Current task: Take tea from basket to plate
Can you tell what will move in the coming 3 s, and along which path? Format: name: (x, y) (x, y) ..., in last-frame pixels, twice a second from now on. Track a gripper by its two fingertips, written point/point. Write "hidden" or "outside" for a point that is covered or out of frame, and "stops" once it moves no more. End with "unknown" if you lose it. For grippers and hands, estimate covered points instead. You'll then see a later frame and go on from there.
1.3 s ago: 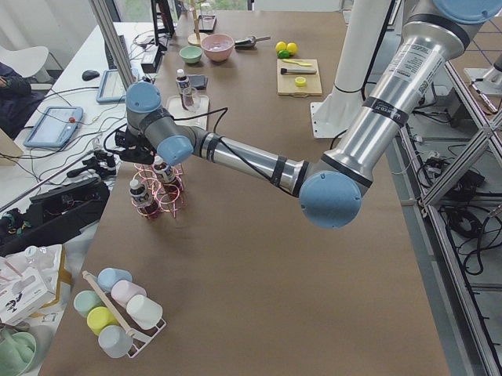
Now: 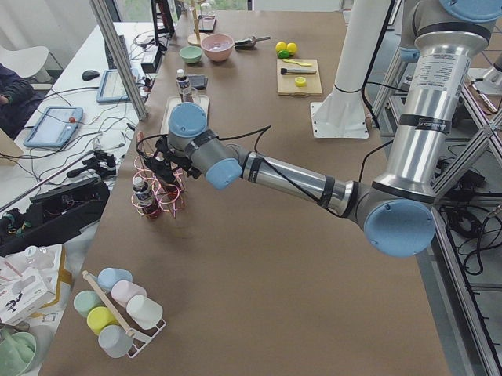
robot's left gripper: (188, 175)/(166, 157) (206, 210)/(194, 186) (219, 253)/(217, 226) (222, 270)/(227, 243) (227, 284)/(231, 256) (228, 290)/(231, 261) (228, 291)/(231, 262)

